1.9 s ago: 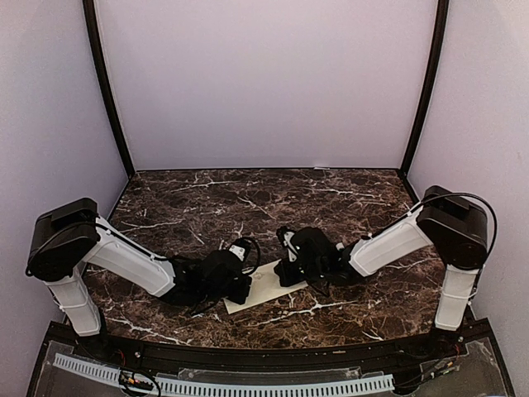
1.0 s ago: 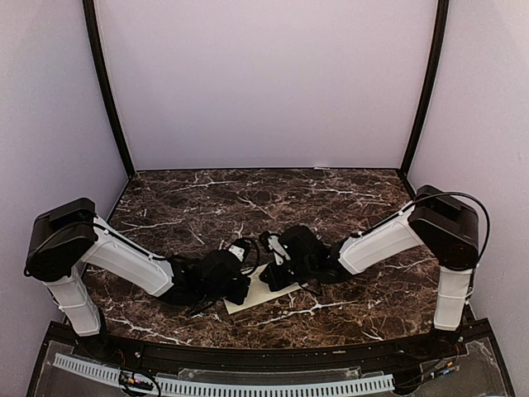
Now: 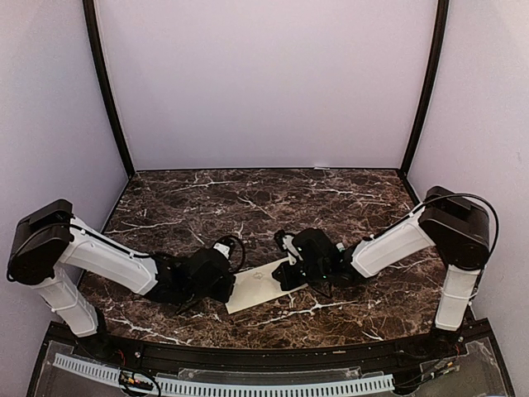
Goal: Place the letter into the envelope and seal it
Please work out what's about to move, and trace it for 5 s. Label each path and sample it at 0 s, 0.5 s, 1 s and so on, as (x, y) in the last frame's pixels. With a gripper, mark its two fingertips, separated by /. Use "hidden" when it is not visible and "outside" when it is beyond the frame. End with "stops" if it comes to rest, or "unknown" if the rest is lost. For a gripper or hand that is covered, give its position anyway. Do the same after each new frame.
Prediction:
robot's left gripper: (230, 278)/(230, 278) (258, 277)/(258, 278) (257, 281)/(257, 281) (248, 280)/(248, 280) (248, 280)/(248, 280) (246, 280)/(246, 280) (234, 278)/(234, 278) (234, 259)/(235, 260) (224, 249)/(234, 253) stops
robot's right gripper: (274, 274)/(274, 274) (274, 274)/(274, 274) (274, 275)/(274, 275) (269, 276)/(269, 276) (259, 276)/(259, 276) (268, 274)/(268, 274) (275, 272)/(275, 272) (275, 264)/(275, 264) (297, 248)/(313, 243) (334, 250)/(354, 243) (339, 257)/(354, 252)

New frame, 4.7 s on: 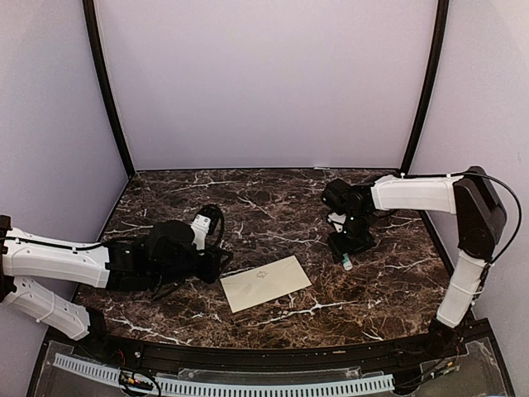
green and white glue stick: (343, 256) (343, 256) (343, 256) (314, 249) (269, 237) (234, 247) (218, 254) (213, 254) (214, 252) (217, 251) (214, 264)
robot's left gripper: (222, 251)/(232, 255) (222, 252)/(232, 256) (223, 252)/(232, 257) (224, 255)/(234, 260) (229, 264)/(234, 274) (221, 270)/(217, 286) (220, 273)/(216, 287) (219, 275)/(217, 282) (220, 270)/(219, 276) (221, 265)/(222, 270) (220, 264)/(221, 269)
robot's right gripper: (337, 260)/(354, 253) (338, 257)/(351, 253) (340, 256)/(345, 255) (307, 230)/(313, 229) (262, 228)/(265, 225) (225, 247)/(229, 242) (207, 254)/(212, 249) (205, 253)/(210, 248) (205, 251)/(221, 240) (201, 243)/(217, 236) (206, 243)/(213, 240)

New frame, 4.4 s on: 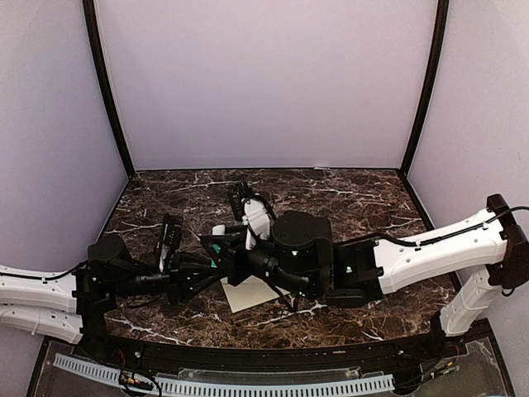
green and white glue stick: (217, 250) (215, 262) (212, 274) (210, 281) (216, 251) (216, 248) (210, 263) (211, 270) (226, 266) (231, 278) (229, 285)
robot's left gripper: (222, 266)/(223, 271) (220, 263)/(221, 268) (220, 286)/(217, 293) (217, 302)/(211, 309) (222, 269)/(222, 274) (221, 265)/(222, 271) (219, 284)/(216, 291) (217, 292)/(212, 300) (222, 272)/(218, 293) (221, 266)/(221, 284) (223, 269)/(223, 282)
robot's right gripper: (202, 239)/(215, 233) (206, 242)/(213, 239) (206, 266)/(210, 260) (200, 284)/(203, 272) (203, 266)/(217, 251) (207, 257)/(213, 253) (203, 273)/(207, 267) (201, 282)/(203, 276) (224, 273)/(227, 267) (226, 288)/(229, 282) (225, 297)/(228, 291)

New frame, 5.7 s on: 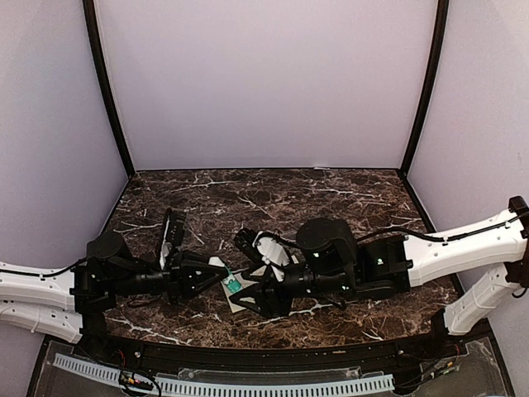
green and white glue stick: (231, 281) (237, 261) (242, 251) (243, 248) (243, 248) (256, 251) (290, 258) (308, 264) (311, 263) stops
robot's left gripper: (226, 266)/(227, 271) (234, 250)/(235, 253) (236, 238)/(236, 240) (237, 235)/(237, 238) (237, 235)/(238, 237) (232, 238)/(236, 241) (197, 257)/(212, 260) (181, 269)/(198, 271) (185, 275)/(199, 277) (190, 272)/(202, 274) (192, 272)/(202, 273)
robot's right gripper: (231, 299)/(241, 277) (236, 272)/(248, 252) (235, 262)/(245, 247) (235, 253)/(242, 243) (235, 249)/(240, 243) (245, 249)/(251, 243) (287, 261)/(292, 255) (304, 266)/(310, 260) (308, 264)/(313, 259) stops

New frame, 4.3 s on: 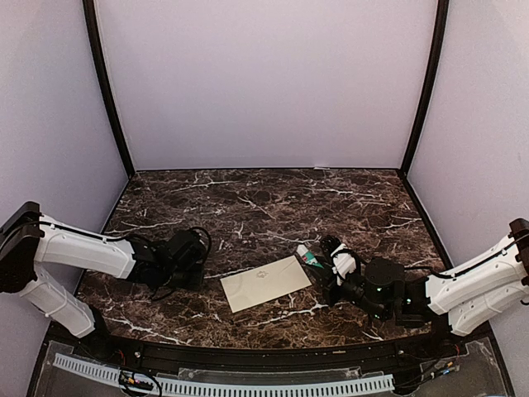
green and white glue stick: (313, 262) (313, 262) (313, 262) (308, 265) (299, 269) (291, 273) (285, 275) (280, 278) (276, 280) (276, 278) (276, 273)
small white glue cap: hidden hidden hidden hidden hidden (241, 249) (245, 254) (250, 260) (254, 265) (255, 265) (258, 261)
robot's left gripper: (190, 273)/(202, 276) (191, 271)/(201, 273) (193, 271)/(200, 273) (205, 258)/(212, 260) (227, 248)/(232, 249) (237, 245)/(239, 247) (244, 257)/(244, 259) (249, 261)/(249, 263) (251, 262)/(251, 265) (252, 262)/(252, 265) (254, 258)/(255, 260)
robot's right gripper: (308, 264)/(314, 259) (308, 264)/(314, 259) (308, 264)/(314, 259) (304, 264)/(309, 259) (294, 269)/(298, 262) (287, 278)/(290, 270) (276, 287)/(277, 278) (275, 286)/(275, 277) (274, 286)/(275, 277) (273, 283)/(274, 274) (271, 278)/(274, 270)

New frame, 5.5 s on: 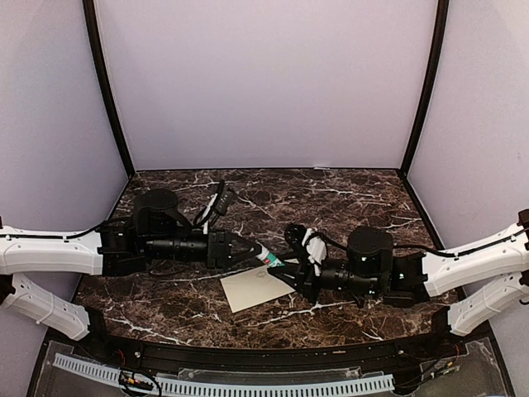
green and white glue stick: (274, 264) (270, 255) (270, 258) (270, 261) (270, 251) (271, 250) (271, 244) (275, 230) (298, 211) hidden (321, 253)
small white glue cap: (260, 251) (255, 243) (255, 246) (256, 248) (256, 239) hidden (257, 231) (263, 215) (292, 196) hidden hidden
robot's left gripper: (258, 249)/(261, 251) (254, 241)/(258, 241) (257, 246)/(260, 247) (261, 251)/(261, 254) (259, 240)/(264, 239) (262, 236)/(266, 235) (267, 239)/(272, 239) (248, 241)/(254, 244) (208, 244)/(219, 247) (188, 246)/(205, 249) (190, 249)/(206, 252)
robot's right gripper: (268, 270)/(272, 262) (261, 259)/(266, 251) (263, 265)/(266, 257) (263, 276)/(265, 269) (262, 257)/(267, 250) (265, 253)/(270, 246) (259, 253)/(264, 246) (266, 228)/(272, 222) (292, 216)/(298, 213) (309, 246)/(315, 244) (316, 256)/(322, 254)

